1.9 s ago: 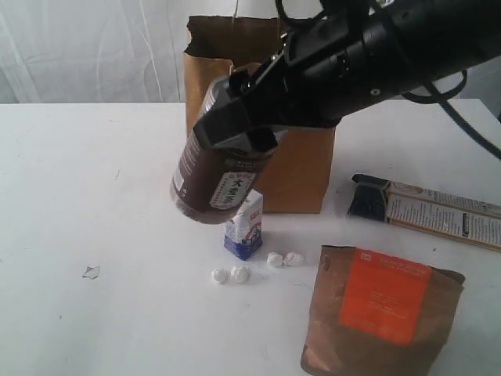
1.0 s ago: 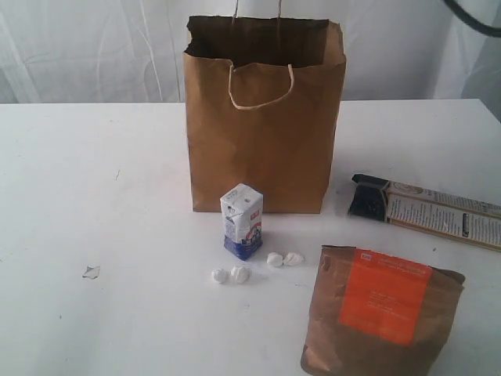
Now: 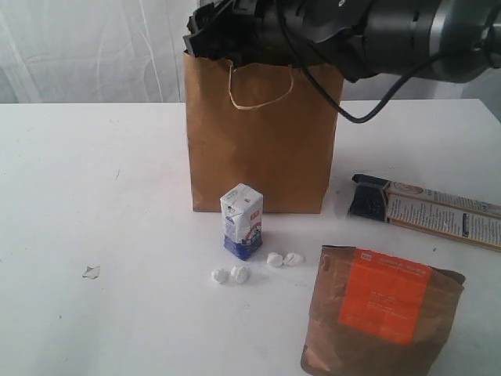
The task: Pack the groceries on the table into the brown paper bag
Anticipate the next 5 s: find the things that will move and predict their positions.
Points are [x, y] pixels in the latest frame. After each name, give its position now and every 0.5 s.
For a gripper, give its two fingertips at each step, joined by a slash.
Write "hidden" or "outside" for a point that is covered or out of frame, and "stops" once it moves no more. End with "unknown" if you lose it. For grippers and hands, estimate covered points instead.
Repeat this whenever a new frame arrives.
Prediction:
dark jar with silver lid: [228, 49] [222, 58] [222, 60] hidden hidden hidden hidden [225, 69] stops
robot's right gripper: [198, 25]/[248, 3] [190, 50]/[238, 32] [190, 47]/[240, 35] [190, 46]/[241, 34] [183, 40]/[252, 25] [183, 40]/[252, 25] [187, 32]/[256, 17] outside outside outside outside

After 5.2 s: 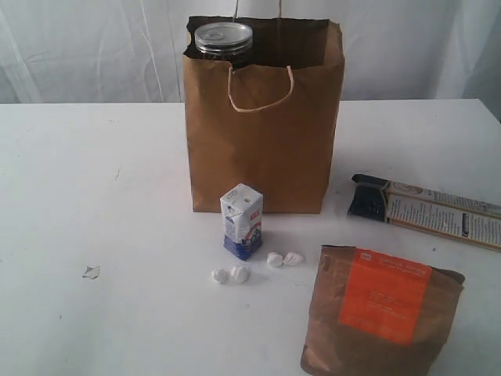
robot's right gripper: outside [449, 159]/outside [352, 133]/[407, 130] [402, 162]/[440, 159] outside [464, 262]/[498, 248] [464, 242]/outside [459, 240]/[485, 199] [452, 215]/[473, 167] [435, 199]/[465, 155] [422, 226]/[458, 193]

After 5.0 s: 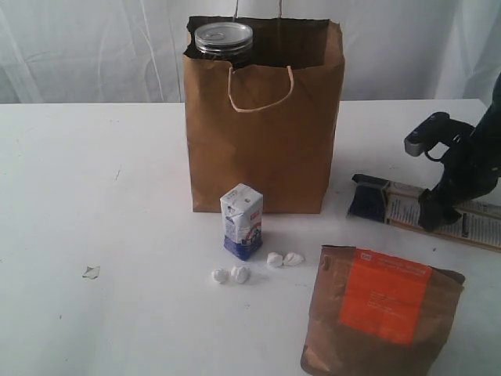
long spaghetti packet: [437, 213] [437, 213] [440, 210] [444, 210] [457, 186] [465, 128] [450, 31] [399, 0] [333, 0] [321, 0] [323, 0]
robot's right gripper: [422, 226]/[458, 193] [424, 238]/[455, 204] [432, 228]/[448, 210] [428, 214]/[442, 210] [452, 198]/[467, 203] [445, 122]/[454, 133] [466, 7]/[468, 25] outside outside outside outside

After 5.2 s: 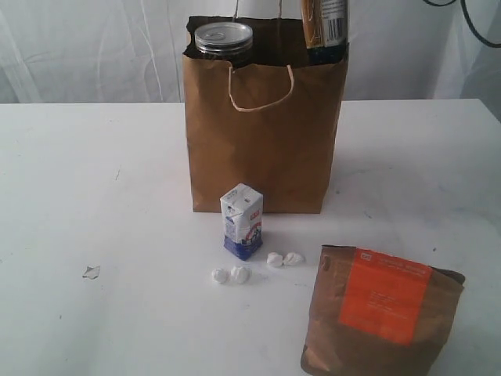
long spaghetti packet: [323, 0] [318, 12] [308, 22] [301, 28] hidden hidden hidden hidden hidden hidden hidden
robot's right gripper: outside outside [297, 13]/[304, 11] [288, 21]/[295, 20] [285, 9]/[296, 9] outside [453, 5]/[460, 10] outside outside outside [479, 149]/[479, 148]

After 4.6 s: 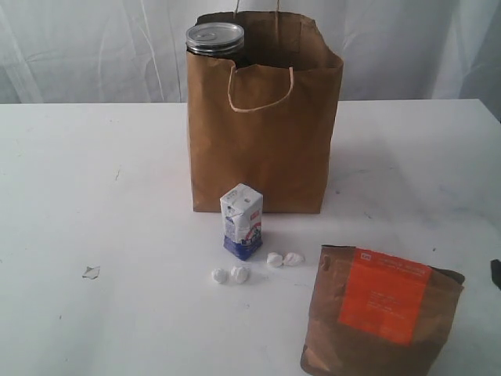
brown pouch with orange label: [381, 315] [381, 315] [381, 315] [381, 315] [381, 314] [377, 318] [370, 313] [347, 237] [313, 119] [279, 0] hidden
robot's right gripper: outside [464, 181]/[464, 181] [417, 273]/[417, 273] [376, 301]/[382, 225] [385, 374]/[390, 298] [372, 341]/[379, 301] [365, 328]/[379, 296] [358, 282]/[370, 252] [326, 119]/[347, 98] outside outside

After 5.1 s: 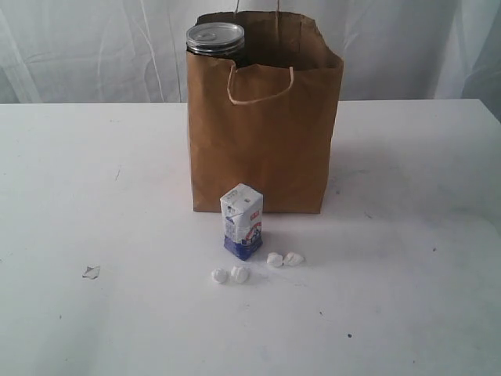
brown pouch with orange label: hidden [281, 2] [292, 10] [296, 31] [301, 67] [299, 85] stops
robot's right gripper: outside outside outside outside [292, 20]/[312, 15] [286, 16]/[321, 9] [315, 7]/outside outside outside [497, 265]/[497, 265] [490, 170]/[490, 170]

